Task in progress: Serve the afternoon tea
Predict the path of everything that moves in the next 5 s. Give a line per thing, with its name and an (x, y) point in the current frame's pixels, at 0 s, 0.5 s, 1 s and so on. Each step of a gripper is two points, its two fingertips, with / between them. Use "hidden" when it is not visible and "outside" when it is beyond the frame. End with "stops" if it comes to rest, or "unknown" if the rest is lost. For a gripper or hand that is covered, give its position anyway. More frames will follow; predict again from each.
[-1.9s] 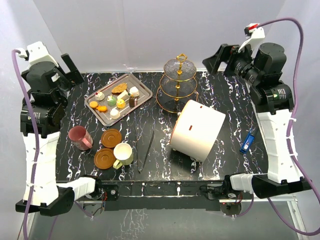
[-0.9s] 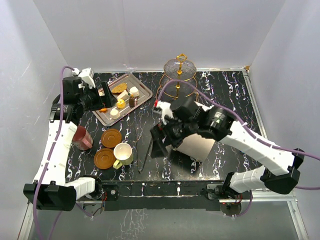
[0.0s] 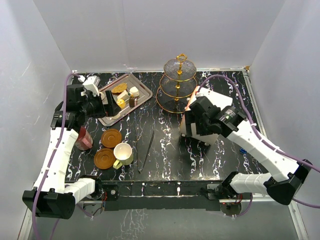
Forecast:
white cylindrical box with orange front: (206, 116) (207, 114) (208, 113) (209, 111) (214, 97) (220, 93) (221, 92) (221, 92) (226, 93) (238, 93) (242, 88)
robot's left gripper: (104, 110)/(121, 109) (104, 112)/(121, 111) (101, 111)/(118, 110) (99, 112)/(117, 110) (100, 116)/(118, 115) (100, 118)/(117, 117) (92, 123)/(110, 120) (92, 128)/(110, 124) stops
robot's right gripper: (189, 132)/(211, 129) (198, 116)/(220, 118) (181, 109)/(204, 110) (196, 110)/(217, 108) (222, 105)/(244, 104) (238, 101)/(259, 105) (200, 85)/(218, 89) (183, 87)/(201, 86) (188, 90)/(206, 88) (204, 90)/(223, 90) (205, 89)/(223, 89)

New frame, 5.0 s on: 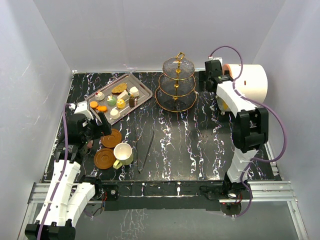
three-tier glass and gold stand: (177, 85) (177, 85) (177, 85) (177, 85) (180, 88) (189, 95) (194, 97) stops
metal tray of pastries: (118, 100) (118, 100) (118, 100) (118, 100) (118, 100) (118, 100) (118, 100) (118, 100) (118, 100) (126, 103) (137, 109)
round cream cake: (115, 113) (115, 113) (115, 113) (115, 113) (115, 113) (115, 113) hidden (115, 113) (115, 113) (124, 118) (138, 124)
robot's left gripper: (92, 129)/(110, 125) (93, 130)/(110, 125) (93, 129)/(111, 125) (93, 130)/(111, 126) (93, 130)/(111, 126) (96, 129)/(114, 125) (108, 118)/(124, 118) (123, 112)/(135, 113) (126, 111)/(138, 112) (136, 115)/(147, 117) (150, 120)/(161, 121)
robot's right gripper: (205, 89)/(223, 89) (202, 82)/(220, 84) (194, 72)/(206, 78) (191, 71)/(197, 76) (199, 77)/(200, 78) (211, 85)/(213, 86) (210, 80)/(221, 87) (210, 88)/(225, 91) (208, 100)/(222, 102) (206, 106)/(219, 109) (204, 112)/(217, 117)

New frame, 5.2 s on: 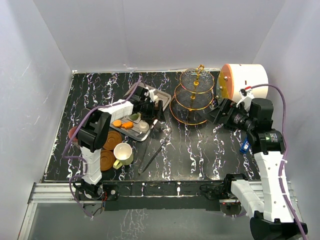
metal tray of pastries: (140, 112) (146, 116) (149, 118) stops
metal tongs: (152, 150) (161, 154) (164, 155) (164, 155) (164, 155) (164, 155) (174, 155) (183, 153) stops
round cream cake: (143, 127) (155, 131) (159, 132) (159, 132) (159, 132) (159, 132) hidden hidden hidden (159, 132) (159, 132)
robot's left gripper: (154, 121)/(165, 121) (167, 125)/(179, 123) (164, 117)/(179, 117) (147, 136)/(161, 139) (146, 154)/(161, 159) (146, 164)/(161, 169) (160, 163)/(173, 166) (175, 159)/(188, 161) (168, 146)/(183, 151) (131, 120)/(149, 126) (102, 125)/(122, 127)
robot's right gripper: (204, 115)/(216, 120) (202, 128)/(214, 133) (201, 134)/(213, 140) (196, 147)/(206, 155) (176, 151)/(188, 160) (172, 148)/(184, 158) (176, 143)/(187, 153) (184, 137)/(198, 144) (194, 136)/(211, 143) (191, 138)/(204, 147) (178, 154)/(194, 162)

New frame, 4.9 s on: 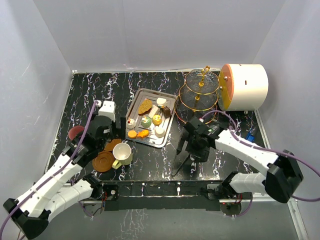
metal tongs: (183, 152) (183, 152) (182, 152) (182, 152) (182, 152) (183, 151) (187, 146) (191, 141) (186, 137) (173, 137) (172, 136)
robot's left gripper: (104, 123)/(124, 126) (97, 126)/(118, 127) (97, 127)/(118, 128) (98, 128)/(118, 129) stops
robot's right gripper: (179, 153)/(195, 161) (176, 157)/(192, 165) (172, 155)/(188, 161) (173, 156)/(188, 161) (175, 157)/(188, 162) (176, 159)/(187, 163) (178, 160)/(186, 163) (183, 156)/(192, 159) (177, 149)/(187, 150) (171, 139)/(181, 136) (170, 144)/(177, 141)

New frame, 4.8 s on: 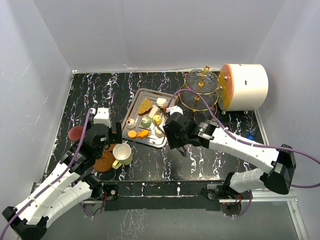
round cream cake: (159, 132) (159, 132) (160, 131) (160, 131) (161, 130) (160, 130) (160, 130) (159, 129) (159, 128) (160, 126) (160, 125)
robot's right gripper: (170, 143)/(178, 140) (172, 139)/(179, 137) (174, 132)/(180, 130) (168, 133)/(175, 131) (168, 145)/(176, 142) (170, 147)/(176, 144) (170, 146)/(176, 144) (171, 145)/(177, 143) (168, 142)/(176, 139) stops

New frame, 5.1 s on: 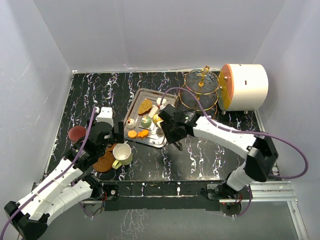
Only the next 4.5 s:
metal tongs: (169, 134) (187, 128) (206, 122) (212, 118) (212, 117) (213, 116) (213, 119) (214, 124) (213, 129) (208, 133)
round cream cake: (161, 125) (181, 117) (202, 109) (207, 106) (206, 105) stops
robot's left gripper: (101, 129)/(121, 130) (101, 129)/(121, 130) (101, 129)/(121, 130) (102, 129)/(122, 131) (102, 129)/(122, 131) (113, 126)/(131, 129) (109, 112)/(125, 109) (119, 113)/(131, 110) (124, 111)/(132, 109) (128, 113)/(130, 113)
robot's right gripper: (169, 142)/(175, 139) (191, 140)/(197, 139) (207, 132)/(214, 132) (209, 125)/(215, 126) (208, 123)/(214, 124) (207, 120)/(215, 122) (209, 123)/(217, 125) (210, 130)/(219, 132) (207, 135)/(215, 138) (205, 136)/(213, 138)

